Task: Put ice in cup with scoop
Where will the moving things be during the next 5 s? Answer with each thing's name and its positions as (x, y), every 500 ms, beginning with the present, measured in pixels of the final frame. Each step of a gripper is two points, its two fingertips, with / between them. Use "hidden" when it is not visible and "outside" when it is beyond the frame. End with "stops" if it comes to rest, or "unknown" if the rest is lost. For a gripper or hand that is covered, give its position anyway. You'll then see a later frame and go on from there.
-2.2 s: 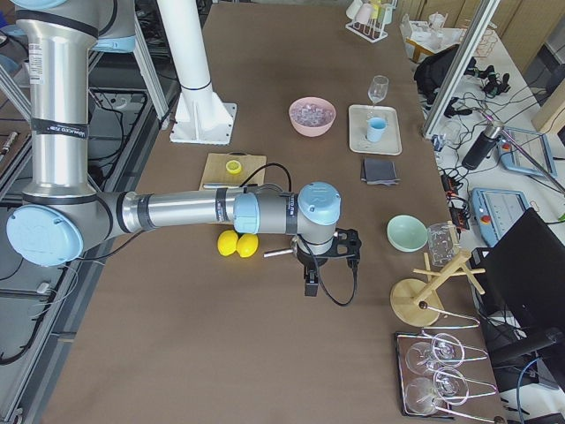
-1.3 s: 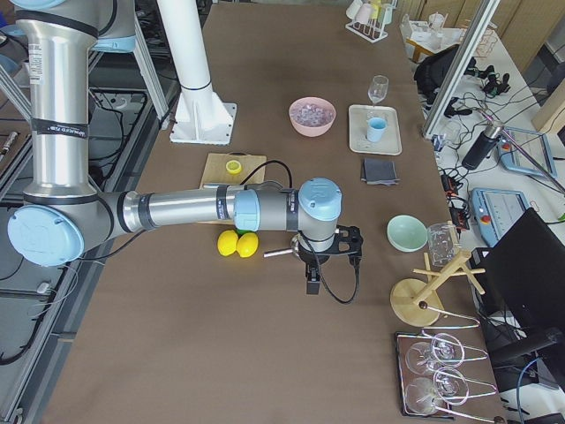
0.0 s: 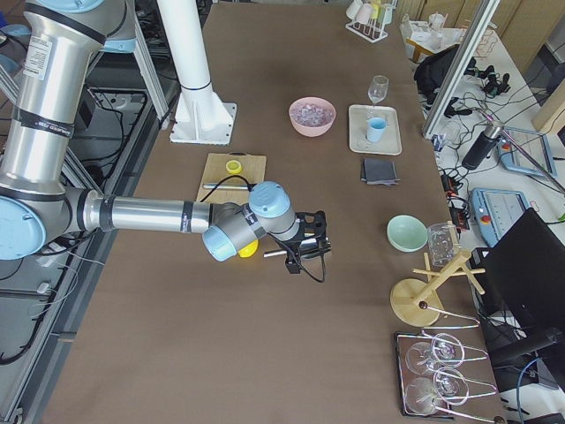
metal scoop: (305, 246) (305, 246) (305, 246) (305, 246) (305, 246) (305, 246) (305, 246) (305, 246) (305, 244) (313, 223) (323, 198)
robot's left gripper: outside/(326, 5) (333, 6)/(322, 12) (337, 8)/(322, 12) (339, 18)/(323, 21) (334, 39)/(316, 40) (332, 59)/(314, 58) (331, 75)/(314, 73) (324, 88)/(306, 87) (320, 97)/(302, 96) (323, 102)/(305, 102) (323, 105)/(304, 104)
robot's right gripper: (299, 239)/(299, 267) (292, 241)/(292, 269) (290, 237)/(291, 264) (290, 234)/(289, 261) (286, 233)/(287, 258) (279, 242)/(283, 265) (276, 247)/(281, 265) (274, 247)/(278, 263) (274, 252)/(276, 258) (275, 245)/(277, 250) (297, 215)/(300, 220)

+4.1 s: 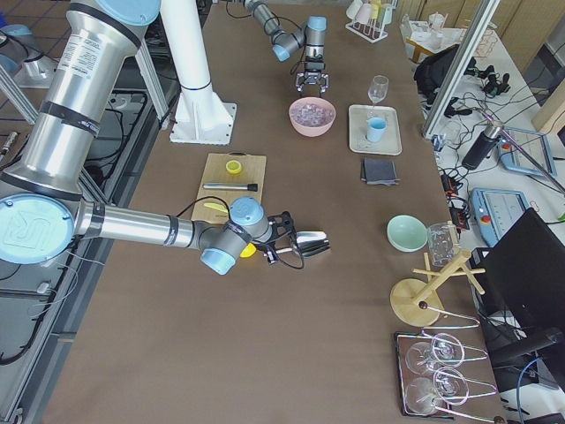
metal scoop: (305, 244) (315, 219) (325, 194) (333, 169) (331, 141) (326, 126) (318, 114) (312, 112) stops
robot's right gripper: (274, 252)/(275, 257) (278, 242)/(280, 247) (301, 209)/(305, 214) (312, 182)/(317, 186) (317, 151)/(322, 153) (314, 131)/(320, 132) (308, 116)/(314, 116) (300, 116)/(305, 116) (295, 114)/(301, 114) (297, 113)/(302, 114) (301, 117)/(307, 117)

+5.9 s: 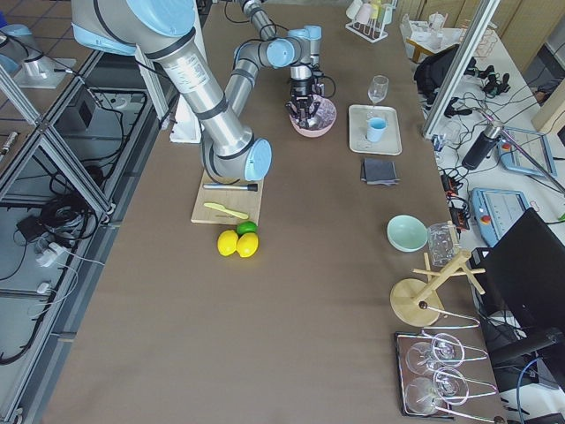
robot's right gripper: (301, 129)/(306, 129) (303, 137)/(308, 137) (304, 139)/(309, 139) (304, 140)/(309, 140) (302, 140)/(307, 141) (302, 137)/(307, 138) (302, 133)/(307, 134) (303, 129)/(308, 130) (303, 132)/(308, 134) (302, 129)/(306, 131) (301, 124)/(306, 127)

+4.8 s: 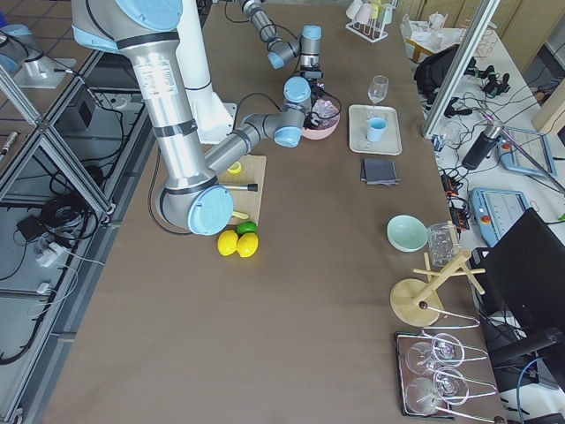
metal scoop: (318, 116) (318, 115) (318, 114) (320, 114) (339, 111) (353, 112) (362, 115) (369, 118) (365, 120) (361, 132) (355, 152)
robot's left gripper: (317, 108)/(299, 107) (317, 108)/(299, 107) (317, 108)/(298, 108) (316, 108)/(298, 108) (314, 105)/(296, 105) (314, 96)/(296, 96) (317, 88)/(298, 88) (318, 79)/(301, 82) (327, 62)/(313, 69) (337, 39)/(326, 46) (336, 9)/(331, 16)
robot's right gripper: (301, 126)/(306, 128) (301, 124)/(305, 127) (299, 124)/(304, 127) (301, 120)/(306, 123) (318, 120)/(322, 124) (338, 117)/(342, 121) (351, 118)/(354, 121) (351, 122)/(355, 126) (349, 119)/(353, 122) (351, 115)/(355, 118) (346, 135)/(349, 139)

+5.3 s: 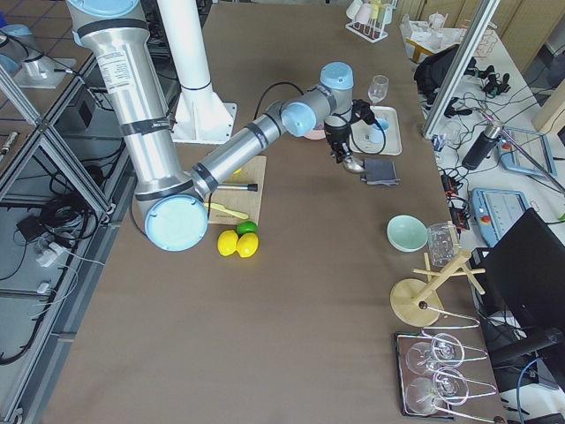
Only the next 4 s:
metal scoop: (351, 163) (332, 215) (321, 245) stops
robot's left gripper: outside/(327, 5) outside/(322, 6) outside/(322, 4) outside/(318, 3) outside/(318, 0) outside stops
robot's right gripper: (335, 160)/(338, 165) (322, 202)/(324, 209) (325, 200)/(326, 220) (320, 230)/(323, 258) (309, 257)/(313, 288) (306, 262)/(310, 294) (306, 264)/(309, 295) stops

